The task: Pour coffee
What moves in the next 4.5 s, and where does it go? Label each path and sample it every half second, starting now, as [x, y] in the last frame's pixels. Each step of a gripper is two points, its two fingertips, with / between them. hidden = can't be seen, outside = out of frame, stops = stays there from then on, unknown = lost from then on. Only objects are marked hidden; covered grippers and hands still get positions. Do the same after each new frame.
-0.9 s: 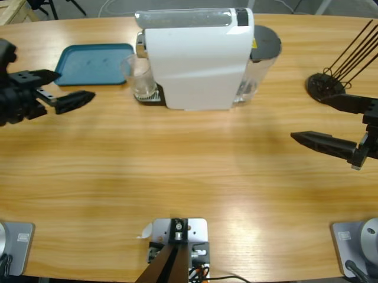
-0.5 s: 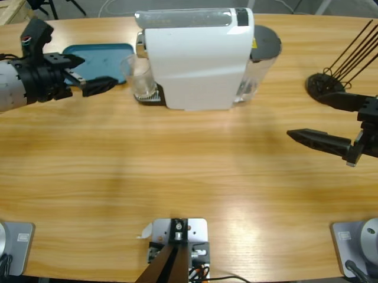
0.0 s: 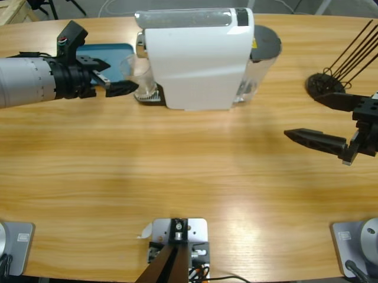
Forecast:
clear glass cup: [139, 76] [139, 76] [132, 72] [125, 68] [102, 52] [81, 49] [89, 57] stops
left gripper: [139, 86]/[111, 66] [147, 77]/[120, 58] [142, 73]/[118, 58] [138, 70]/[117, 57] [116, 53]/[97, 44] [95, 48]/[79, 42] [100, 54]/[83, 47] [87, 41]/[63, 34] [84, 77]/[58, 62] [86, 118]/[62, 94]

